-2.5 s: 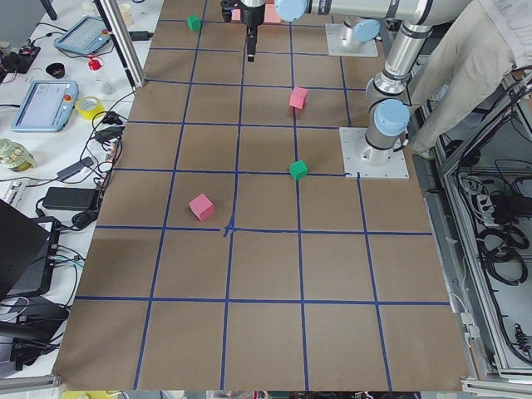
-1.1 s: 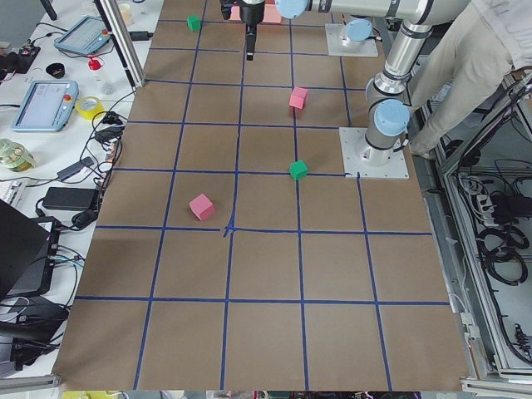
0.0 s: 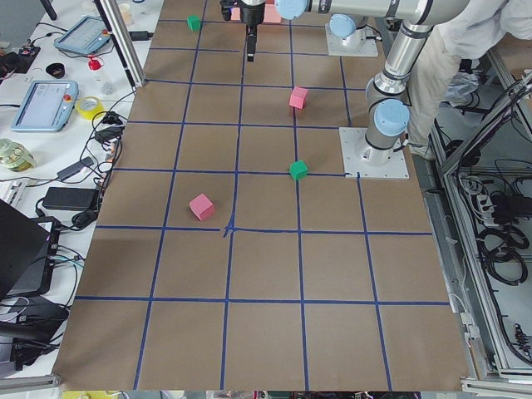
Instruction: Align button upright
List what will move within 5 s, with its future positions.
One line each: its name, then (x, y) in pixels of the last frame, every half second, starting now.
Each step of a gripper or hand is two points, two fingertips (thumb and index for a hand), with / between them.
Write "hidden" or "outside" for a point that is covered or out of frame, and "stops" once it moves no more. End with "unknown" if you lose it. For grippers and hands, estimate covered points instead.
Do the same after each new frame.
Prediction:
hand on the left: outside outside (446, 84)/(441, 88) (460, 136)/(454, 142) outside outside outside outside outside outside outside
hand on the right: outside outside (515, 30)/(519, 47) (528, 95)/(526, 111) outside outside outside outside outside outside outside
robot's right gripper: outside outside outside outside (249, 2)/outside (251, 5)/outside (252, 7)/outside (253, 8)/(253, 1) (253, 10)/(253, 3) stops

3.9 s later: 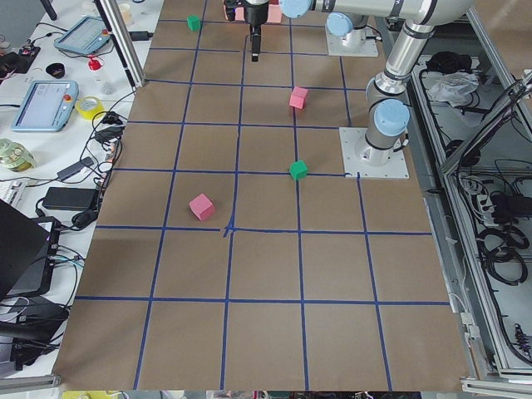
yellow-capped push button: hidden hidden hidden hidden hidden hidden hidden hidden (239, 48) (242, 61) (246, 79)
robot's right gripper: (253, 10)/(253, 2) (253, 11)/(253, 5) (253, 12)/(253, 6) (253, 10)/(254, 7) (253, 8)/(253, 5) outside outside outside (234, 33)/(235, 29) (236, 65)/(238, 61) (239, 82)/(241, 77)

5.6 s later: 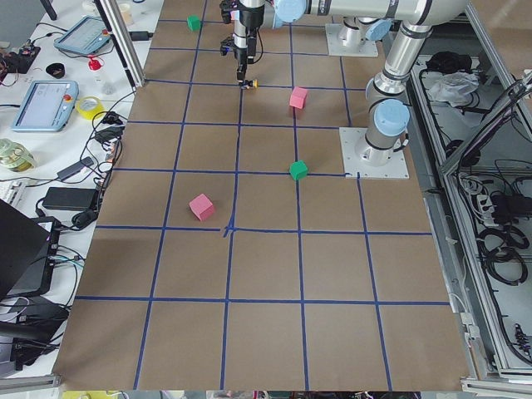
robot's left gripper: (251, 65)/(249, 49) (250, 65)/(249, 49) (253, 65)/(251, 50) (252, 67)/(250, 52) (255, 72)/(252, 57) (254, 72)/(251, 57) (257, 79)/(255, 65) (258, 84)/(257, 71) (257, 89)/(256, 76) (256, 93)/(256, 81) (256, 91)/(255, 83)
robot's right gripper: (242, 86)/(244, 81) (243, 86)/(245, 82) (243, 85)/(245, 77) (241, 66)/(243, 56) (239, 20)/(241, 9) outside outside outside stops

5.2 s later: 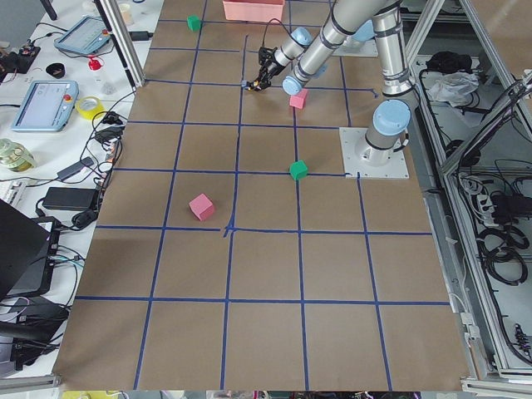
yellow-capped push button: (250, 85) (247, 79) (243, 74) (240, 70) hidden hidden hidden hidden hidden hidden (244, 77)
robot's left gripper: (255, 91)/(255, 84) (252, 83)/(253, 77) (246, 77)/(245, 71) (250, 70)/(246, 64) (253, 68)/(246, 63) (251, 71)/(244, 67) (250, 71)/(243, 68) (251, 72)/(244, 69) (252, 73)/(242, 69) (250, 70)/(235, 60) (253, 54)/(241, 38)

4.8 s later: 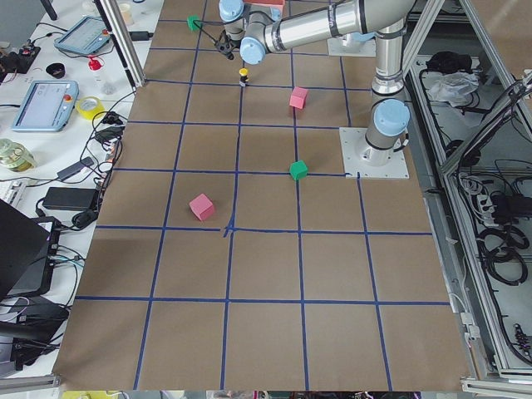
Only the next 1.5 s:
robot's left gripper: (250, 61)/(235, 48) (259, 52)/(252, 35) (258, 53)/(259, 36) (254, 48)/(256, 32)

